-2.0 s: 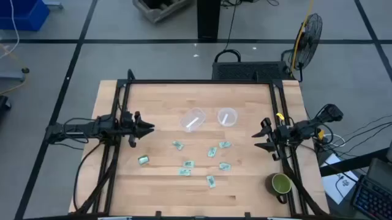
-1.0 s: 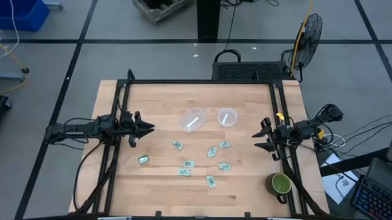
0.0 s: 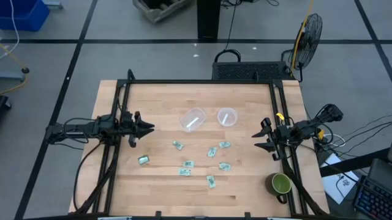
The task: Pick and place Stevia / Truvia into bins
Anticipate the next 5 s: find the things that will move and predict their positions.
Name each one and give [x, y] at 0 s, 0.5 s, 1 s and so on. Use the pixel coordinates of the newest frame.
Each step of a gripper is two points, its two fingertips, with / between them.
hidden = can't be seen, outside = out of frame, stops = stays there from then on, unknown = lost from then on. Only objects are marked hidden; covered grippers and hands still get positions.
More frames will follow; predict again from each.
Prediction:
robot's left gripper: [155, 127]/[154, 130] [155, 127]/[154, 130] [155, 127]/[154, 130] [153, 123]/[153, 126] [152, 121]/[152, 124] [149, 111]/[149, 113] [147, 112]/[147, 116] [163, 108]/[163, 112] [169, 106]/[170, 111] stops
robot's right gripper: [254, 145]/[252, 139] [254, 145]/[252, 139] [254, 145]/[252, 139] [255, 145]/[252, 139] [255, 139]/[253, 132] [249, 134]/[249, 127] [230, 147]/[230, 138] [227, 147]/[227, 138] [223, 148]/[223, 139] [224, 145]/[224, 140] [219, 127]/[220, 126]

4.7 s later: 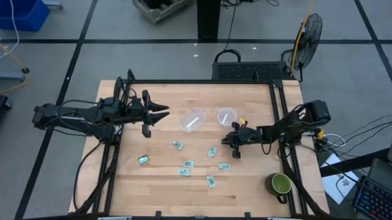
green sweetener packet: [225, 144] hidden hidden hidden [228, 118] stops
robot's left gripper: [169, 107]/[170, 112] [169, 107]/[170, 112] [169, 107]/[170, 112] [169, 107]/[170, 112] [171, 115]/[171, 120] [171, 144]/[172, 148] [176, 144]/[176, 148] [178, 139]/[178, 143] [179, 143]/[179, 147] [177, 141]/[177, 147] [180, 141]/[180, 150]
robot's right gripper: [221, 142]/[221, 140] [227, 109]/[228, 109] [227, 112]/[227, 112] [227, 115]/[229, 112] [222, 117]/[224, 110] [226, 142]/[223, 136] stops

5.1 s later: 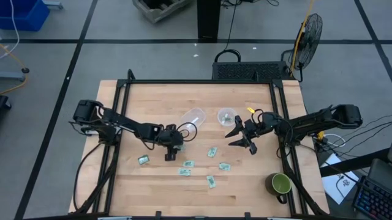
green sweetener packet: [179, 147] [179, 146] [179, 145] [179, 145] [180, 145] [181, 144] hidden hidden hidden hidden [194, 121]
robot's left gripper: [180, 142]/[179, 150] [182, 142]/[182, 144] [184, 133]/[184, 134] [179, 140]/[179, 150] [179, 142]/[180, 149] [181, 146]/[181, 146] [188, 127]/[189, 127] [191, 116]/[191, 117] [194, 117]/[195, 119] [203, 111]/[203, 113] [204, 107]/[205, 110]
robot's right gripper: [229, 143]/[225, 136] [229, 143]/[225, 136] [229, 143]/[225, 136] [229, 143]/[225, 136] [229, 143]/[225, 136] [229, 143]/[225, 136] [229, 143]/[225, 136] [228, 143]/[225, 136] [228, 143]/[225, 136] [229, 145]/[226, 138] [213, 151]/[212, 144]

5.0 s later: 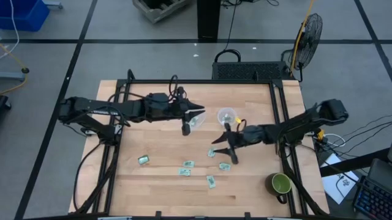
green sweetener packet: [225, 166] [225, 166] [225, 166] [224, 166] [222, 165] [222, 166] [223, 130] [226, 117] stops
robot's left gripper: [204, 107]/[205, 110] [205, 123]/[205, 126] [194, 134]/[195, 137] [190, 142]/[190, 144] [189, 146]/[189, 149] [189, 143]/[190, 146] [189, 143]/[190, 146] [190, 139]/[190, 141] [191, 127]/[192, 129] [191, 121]/[191, 123] [185, 151]/[184, 153]
robot's right gripper: [213, 151]/[212, 144] [222, 156]/[221, 149] [230, 160]/[229, 153] [223, 167]/[223, 160] [222, 168]/[222, 162] [221, 167]/[221, 167] [222, 127]/[222, 127] [226, 114]/[226, 114] [227, 116]/[227, 115] [220, 114]/[222, 111] [218, 145]/[217, 141]

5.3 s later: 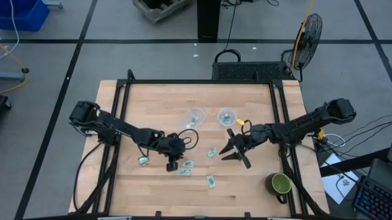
green sweetener packet: [189, 164] [189, 164] [189, 164] [189, 164] [189, 164] [190, 157] [191, 137] [192, 117] stops
robot's left gripper: [183, 155]/[183, 158] [183, 161]/[183, 163] [183, 158]/[184, 163] [185, 158]/[187, 164] [185, 160]/[187, 166] [187, 162]/[187, 162] [193, 128]/[193, 129] [190, 116]/[190, 116] [188, 116]/[189, 118] [194, 106]/[195, 108] [193, 108]/[195, 110]
robot's right gripper: [222, 158]/[220, 154] [222, 159]/[220, 155] [222, 159]/[220, 155] [223, 160]/[220, 155] [223, 160]/[220, 155] [223, 160]/[221, 155] [223, 160]/[221, 155] [223, 152]/[221, 147] [225, 150]/[224, 145] [219, 150]/[219, 145] [213, 148]/[215, 144]

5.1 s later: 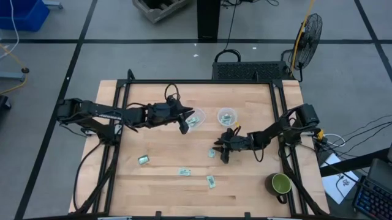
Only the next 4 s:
green sweetener packet: [212, 152] [211, 146] [211, 141] [210, 135] [229, 115] [230, 117] [228, 119] stops
robot's left gripper: [193, 109]/[195, 112] [193, 111]/[195, 113] [193, 111]/[195, 113] [193, 111]/[194, 113] [193, 114]/[194, 116] [193, 115]/[194, 117] [193, 116]/[195, 118] [182, 146]/[182, 149] [149, 160]/[150, 162]
robot's right gripper: [213, 148]/[214, 144] [213, 154]/[213, 150] [214, 152]/[214, 151] [215, 133]/[215, 133] [237, 116]/[237, 116] [231, 119]/[231, 119] [231, 118]/[232, 117] [225, 119]/[227, 115] [222, 130]/[222, 126]

